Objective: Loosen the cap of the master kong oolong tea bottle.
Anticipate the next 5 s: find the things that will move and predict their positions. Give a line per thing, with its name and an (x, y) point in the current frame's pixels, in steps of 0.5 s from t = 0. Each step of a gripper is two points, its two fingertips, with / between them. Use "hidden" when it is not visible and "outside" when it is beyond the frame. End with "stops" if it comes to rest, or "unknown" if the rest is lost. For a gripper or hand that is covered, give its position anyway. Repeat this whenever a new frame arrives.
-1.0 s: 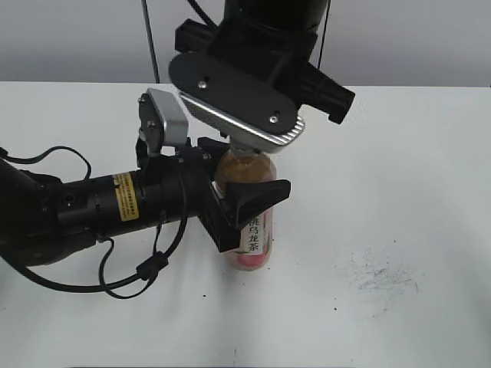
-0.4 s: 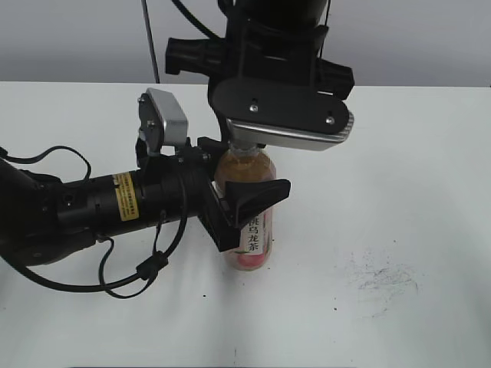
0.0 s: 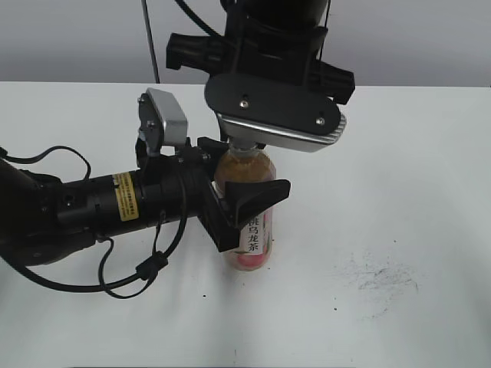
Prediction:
white bottle cap: (245, 139) (245, 139) (245, 140) (243, 132) (240, 125) (242, 115) (345, 112) hidden (367, 248) (364, 245) (364, 245)
robot's right gripper: (254, 140)/(227, 135) (256, 140)/(229, 134) (256, 140)/(229, 134) (255, 136)/(228, 137) (253, 135)/(227, 140) (249, 117)/(223, 120) (357, 103)/(339, 89) (384, 205)/(387, 191) (366, 256)/(377, 245) (358, 263)/(382, 242) (353, 209)/(379, 190)

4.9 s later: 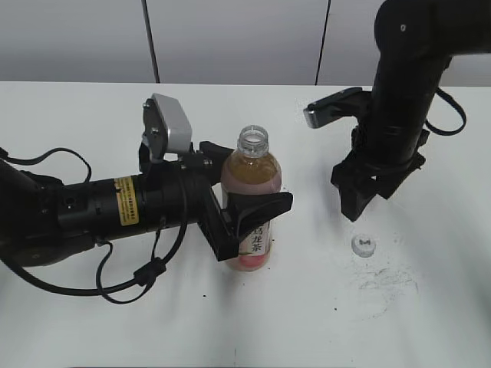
robot's left gripper: (270, 167)/(287, 196) (266, 145)/(289, 178) (259, 98)/(286, 130) (221, 36)/(256, 72) (42, 80)/(93, 87) outside stops
robot's right gripper: (353, 218)/(378, 199) (348, 191)/(376, 173) (345, 189)/(373, 172) (358, 178)/(388, 161) (399, 143)/(436, 124) outside outside stops

